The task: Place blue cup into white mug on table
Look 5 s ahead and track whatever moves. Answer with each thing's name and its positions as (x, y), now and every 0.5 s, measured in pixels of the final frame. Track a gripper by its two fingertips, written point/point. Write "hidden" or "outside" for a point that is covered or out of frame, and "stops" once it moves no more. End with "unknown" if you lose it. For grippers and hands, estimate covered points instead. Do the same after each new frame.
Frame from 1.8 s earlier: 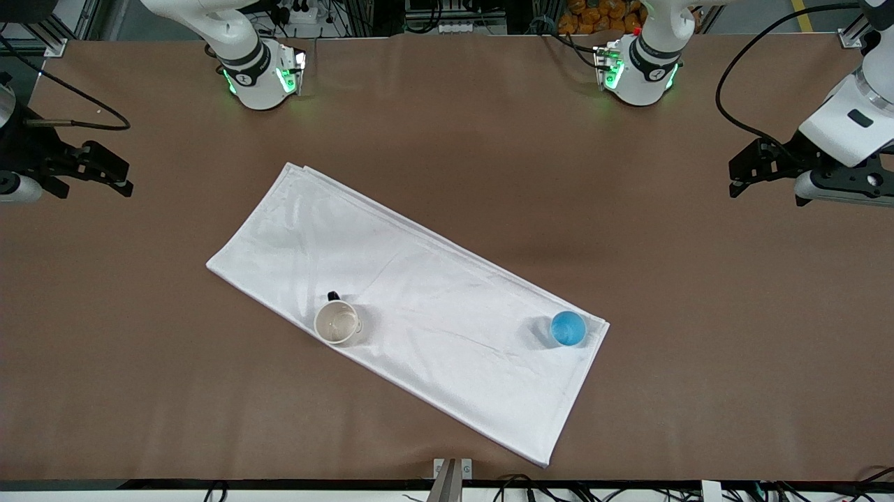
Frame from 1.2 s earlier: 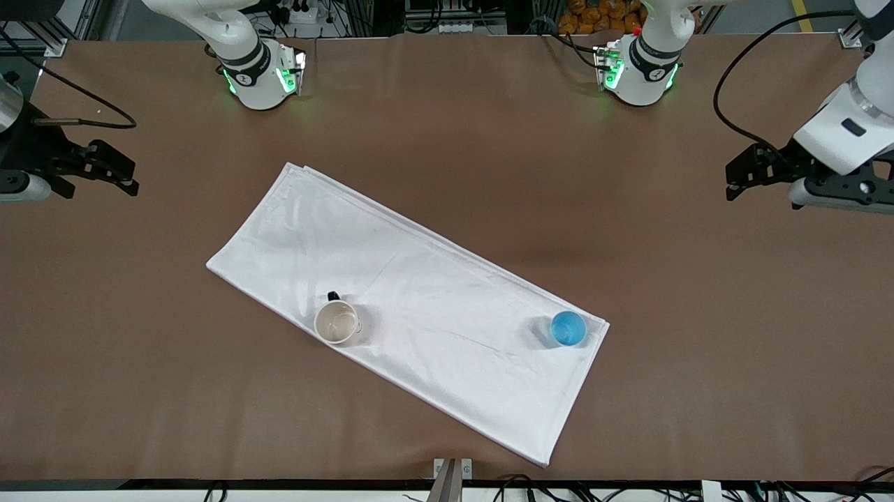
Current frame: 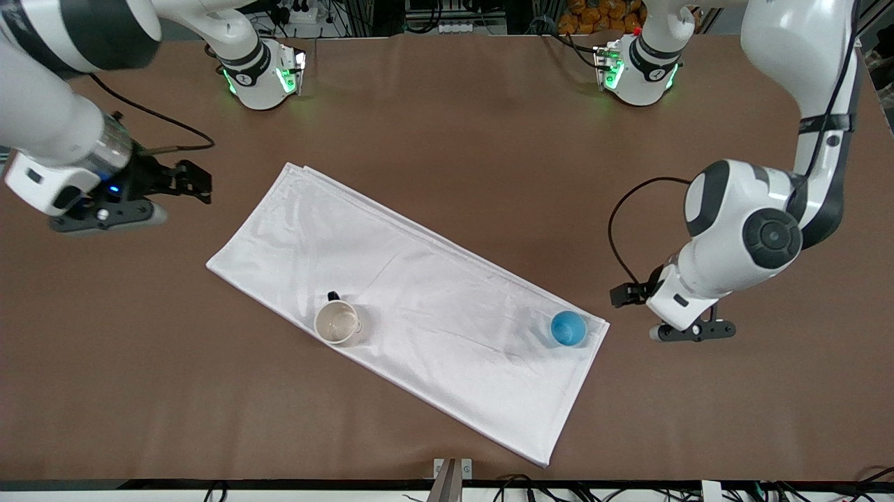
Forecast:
white mug with black handle: (338, 322) (338, 322) (338, 322) (338, 322) (338, 322) (336, 322) (350, 323) (411, 277) (485, 218) (502, 210) (501, 214)
blue cup: (566, 329) (566, 329) (566, 329) (566, 329) (564, 331) (574, 335) (605, 315) (627, 282) (647, 247) (656, 241) (659, 241)
robot's left gripper: (617, 304)/(660, 301) (582, 336)/(620, 327) (571, 337)/(609, 329) (568, 336)/(605, 327) (566, 332)/(583, 328) (584, 336)/(585, 336) (624, 314)/(625, 314) (642, 274)/(644, 274) (666, 243)/(668, 243) (676, 243)/(678, 243) (676, 243)/(677, 243)
robot's right gripper: (154, 207)/(208, 199) (239, 235)/(285, 222) (285, 267)/(326, 252) (301, 290)/(338, 277) (310, 304)/(342, 293) (318, 303)/(336, 297) (332, 304)/(339, 301) (409, 257)/(416, 252) (473, 195)/(479, 189) (479, 193)/(484, 188) (478, 202)/(482, 197)

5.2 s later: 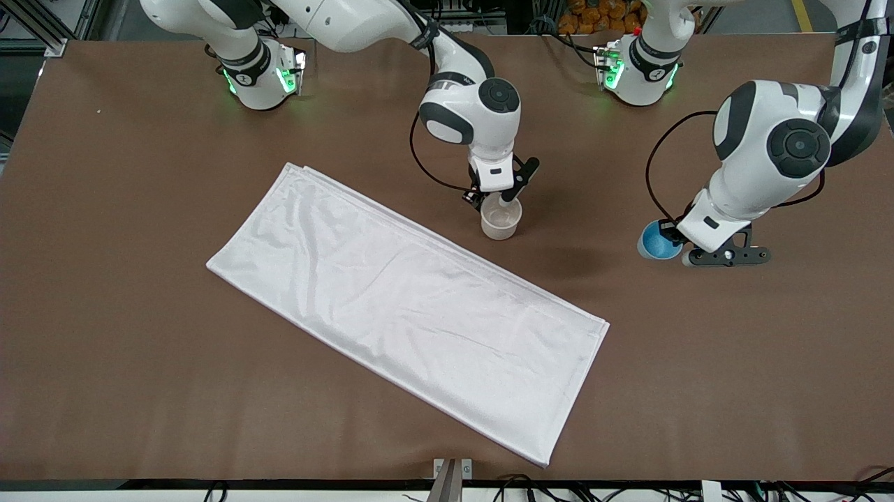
blue cup: (659, 241) (652, 238) (601, 220) (551, 209) (501, 198) (499, 210) stops
robot's left gripper: (675, 243)/(677, 243) (669, 241)/(671, 241) (615, 222)/(616, 222) (543, 192)/(544, 191) (515, 193)/(516, 193) (513, 206)/(515, 206) (514, 208)/(516, 208) (513, 222)/(541, 217) (562, 256)/(603, 250) (621, 264)/(665, 261) (678, 242)/(725, 244)
robot's right gripper: (476, 204)/(484, 195) (484, 193)/(506, 168) (470, 181)/(500, 155) (330, 193)/(380, 170) (193, 221)/(252, 211) (102, 235)/(160, 231) (91, 231)/(147, 228) (87, 228)/(144, 225) (88, 224)/(145, 220) (80, 210)/(138, 205) (76, 204)/(134, 200)

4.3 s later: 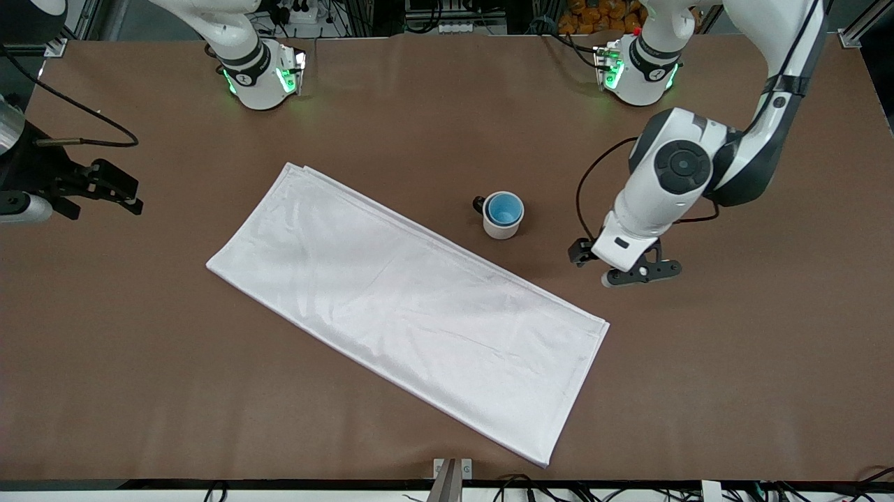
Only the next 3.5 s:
robot's left gripper: (580, 264)/(622, 257) (690, 257)/(737, 259) (668, 216)/(715, 216) (717, 206)/(770, 210) (748, 158)/(808, 164) (738, 161)/(797, 171) (734, 164)/(792, 174) (736, 178)/(796, 185)
robot's right gripper: (81, 214)/(139, 210) (77, 205)/(136, 201) (83, 202)/(142, 197) (79, 200)/(138, 196) (79, 199)/(138, 195) (82, 195)/(140, 192) (89, 192)/(146, 189) (90, 192)/(147, 189)

